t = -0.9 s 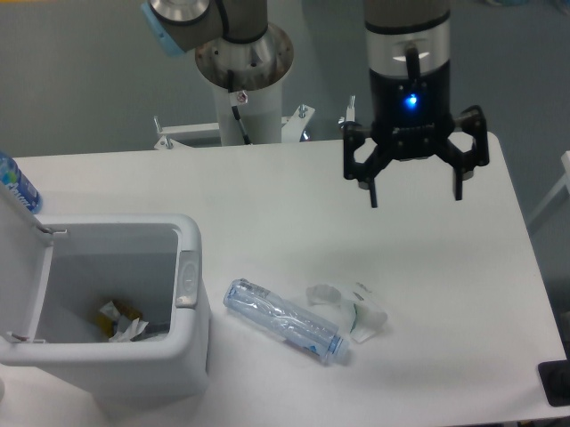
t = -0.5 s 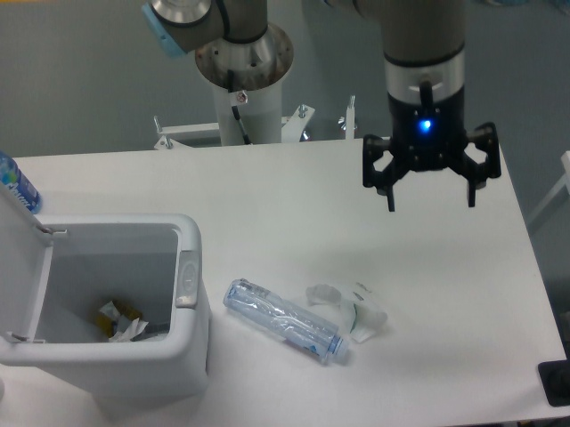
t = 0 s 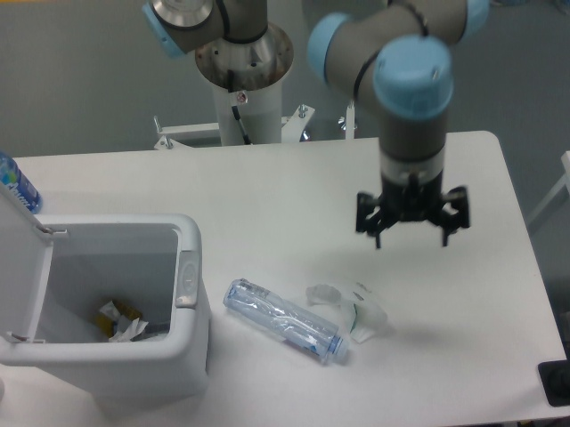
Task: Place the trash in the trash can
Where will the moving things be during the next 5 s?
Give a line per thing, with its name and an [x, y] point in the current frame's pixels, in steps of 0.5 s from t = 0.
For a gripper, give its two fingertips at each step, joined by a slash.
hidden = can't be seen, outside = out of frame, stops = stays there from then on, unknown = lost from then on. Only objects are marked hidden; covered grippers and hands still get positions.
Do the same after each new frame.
crumpled white plastic wrapper: [350, 311] [350, 311] [354, 312] [367, 311] [388, 310] [408, 309] [282, 293] [122, 272] [123, 309] [126, 307] [127, 306]
gripper: [443, 237]/[382, 237] [398, 288]/[346, 299] [379, 297]/[332, 310] [355, 302]/[355, 302] [380, 291]/[380, 291] [434, 290]/[434, 290] [323, 279]/[323, 279] [146, 243]/[146, 243] [139, 243]/[60, 227] [279, 251]/[217, 259] [368, 279]/[332, 311]

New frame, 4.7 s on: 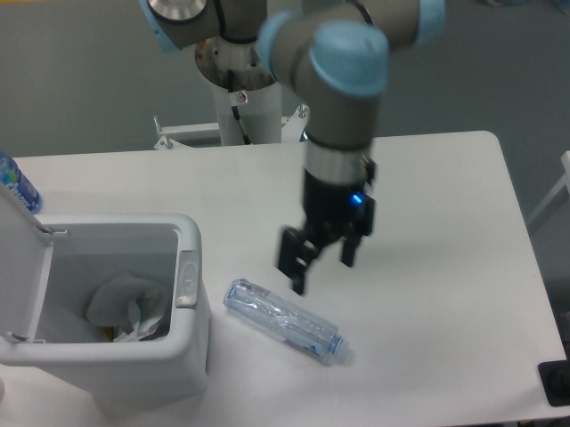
clear plastic bottle: [285, 321] [285, 321] [285, 321] [285, 321] [285, 321] [284, 318] [284, 314] [307, 315] [357, 304] [310, 283] [195, 279]
gripper: [351, 259]/[308, 285] [373, 289]/[340, 322] [369, 328]/[340, 366] [359, 337]/[329, 374] [355, 344]/[335, 371] [344, 349]/[330, 366] [341, 353]/[336, 360] [356, 353]/[351, 358] [472, 347]/[466, 354] [408, 291]/[399, 297] [232, 302]/[217, 306]

